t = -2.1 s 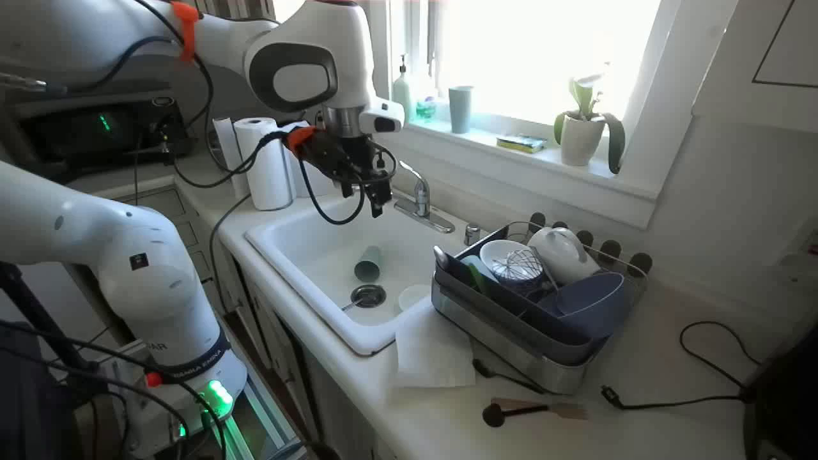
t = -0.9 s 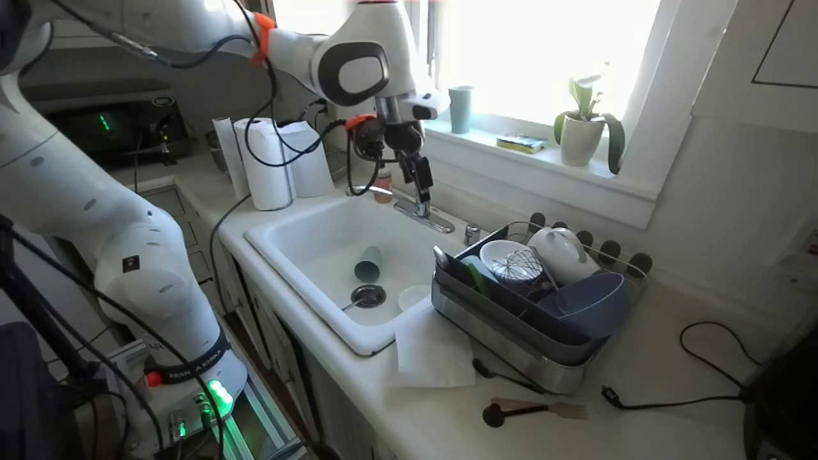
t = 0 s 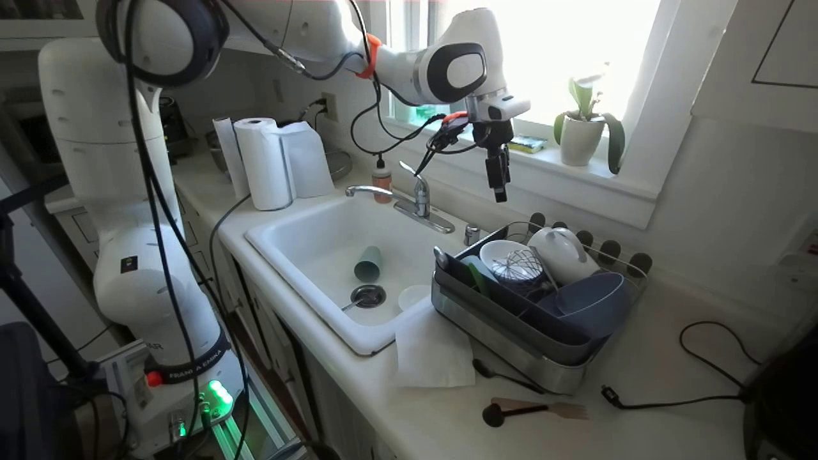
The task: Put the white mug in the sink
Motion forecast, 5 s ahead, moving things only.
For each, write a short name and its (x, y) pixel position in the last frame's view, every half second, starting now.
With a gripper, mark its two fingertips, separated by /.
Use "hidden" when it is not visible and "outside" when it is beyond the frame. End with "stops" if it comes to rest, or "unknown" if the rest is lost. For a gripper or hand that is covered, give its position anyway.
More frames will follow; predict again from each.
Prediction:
white mug: (562, 256) (562, 256) (562, 256) (562, 256) (562, 256) (562, 256) (562, 256) (562, 255) (560, 253) (559, 246) (553, 233)
gripper: (502, 201)/(506, 183) (507, 212)/(525, 194) (509, 213)/(531, 195) (516, 220)/(538, 202) (528, 230)/(552, 213) (541, 236)/(563, 221) (552, 237)/(561, 232) (553, 236)/(559, 232) (553, 233)/(559, 229) (554, 225)/(560, 222) (550, 214)/(557, 211)

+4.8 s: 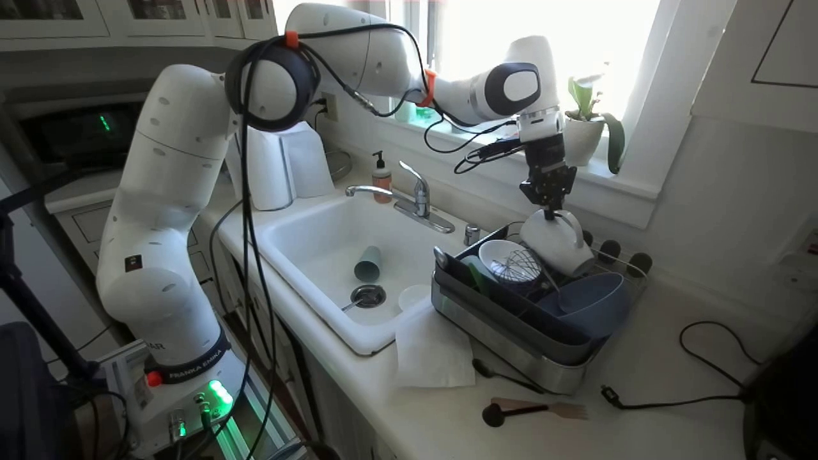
white mug: (556, 239) (546, 225) (509, 210) (462, 206) (415, 203) (381, 206) (372, 223) (370, 234) (381, 237) (386, 243) (391, 252)
gripper: (552, 219)/(559, 216) (545, 203)/(552, 200) (511, 188)/(517, 186) (468, 171)/(474, 169) (413, 169)/(418, 167) (383, 198)/(388, 197) (378, 219)/(383, 218) (380, 224)/(385, 223) (389, 229)/(394, 228) (391, 237)/(396, 236) (393, 249)/(399, 248)

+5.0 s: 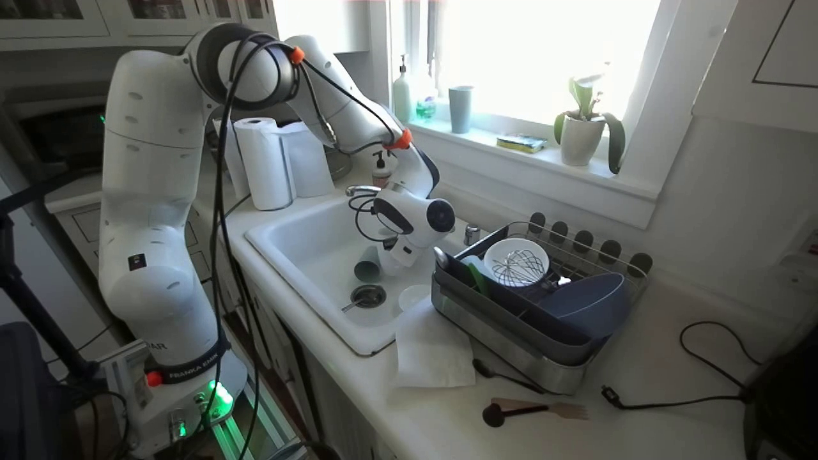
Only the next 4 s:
gripper: (393, 249)/(399, 248) (397, 253)/(403, 252) (394, 257)/(400, 257) (390, 257)/(401, 256) (385, 258)/(409, 255) (385, 260)/(411, 255) (389, 257)/(412, 244) (398, 249)/(414, 231) (409, 223)/(414, 204)

